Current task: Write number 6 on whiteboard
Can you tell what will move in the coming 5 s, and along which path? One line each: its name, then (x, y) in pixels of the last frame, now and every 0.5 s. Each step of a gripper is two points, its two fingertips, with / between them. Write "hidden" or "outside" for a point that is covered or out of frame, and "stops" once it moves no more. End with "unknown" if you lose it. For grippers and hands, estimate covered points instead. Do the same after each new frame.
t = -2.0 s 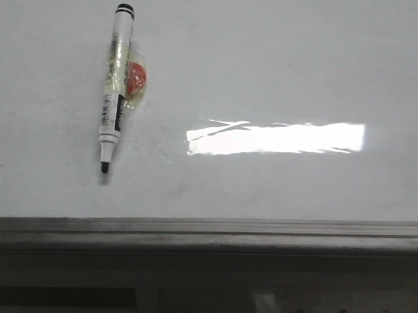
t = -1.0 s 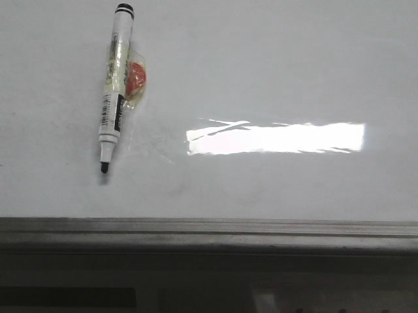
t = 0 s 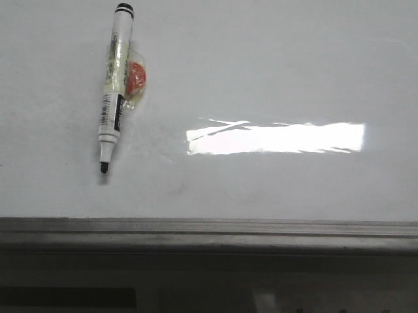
white marker with taped red magnet: (117, 86) (117, 86) (117, 86) (117, 86) (117, 78) (119, 37) (124, 22) (129, 26) (185, 22) (290, 13) (341, 8)
left gripper: outside outside outside (89, 74)/(46, 99) (129, 109)/(89, 123) (119, 87)/(95, 90) (118, 60)/(103, 60) (121, 37)/(109, 40) outside outside outside

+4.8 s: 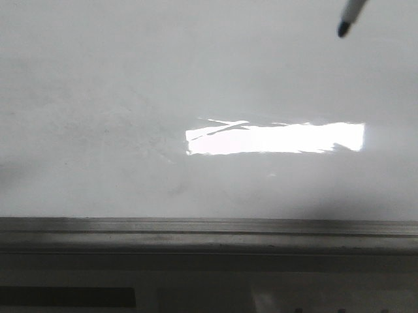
white marker with taped red magnet: (353, 8) (322, 9) (303, 10) hidden hidden hidden hidden hidden (274, 9) (291, 12) (286, 13)
right gripper: outside outside outside outside outside outside outside outside (282, 0)/(290, 1) (294, 3)/(302, 9) (285, 17)/(295, 21)

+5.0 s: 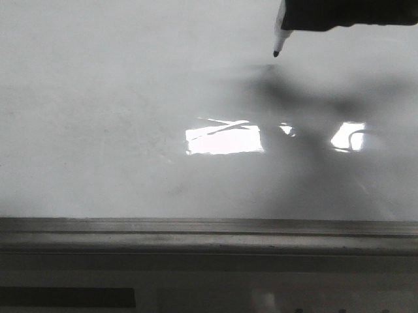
white marker with taped red magnet: (286, 13) (285, 14) (276, 30) (286, 41) (277, 51) (252, 29) (237, 15) (225, 16) hidden hidden hidden
left gripper: outside outside outside outside outside outside outside (166, 65)/(94, 73) (202, 63)/(124, 72) (235, 20)/(160, 27) outside
right gripper: (285, 17)/(295, 21) (280, 25)/(293, 28) (269, 35)/(280, 43) (266, 39)/(286, 47) (248, 45)/(277, 54) outside outside outside outside outside outside

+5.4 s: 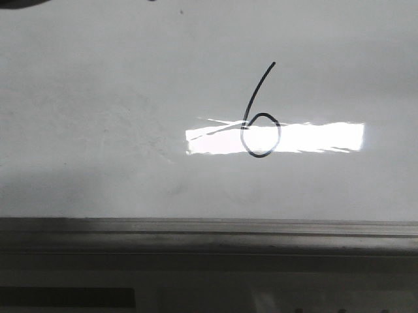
white marker with taped red magnet: (152, 1) (144, 16) (126, 31) (107, 45) (110, 44) (149, 55) (171, 56) (180, 58) (188, 60) (191, 71) (191, 77)
left gripper: outside (232, 3)/(186, 5) (183, 56)/(144, 57) (133, 109)/(102, 108) (123, 122)/(96, 122) (164, 125)/(138, 127) (194, 116)/(170, 123) (207, 116)/(176, 127) (220, 116)/(182, 131) (230, 111)/(176, 133) (186, 67)/(132, 89)

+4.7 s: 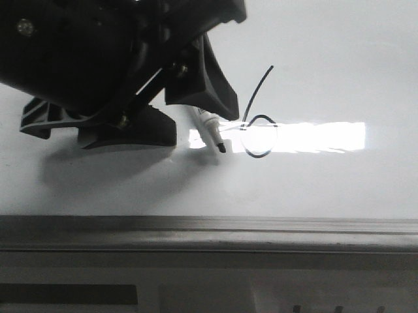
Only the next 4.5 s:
left gripper: (234, 109)/(172, 133) (154, 39)/(104, 60) outside outside outside outside outside outside outside outside

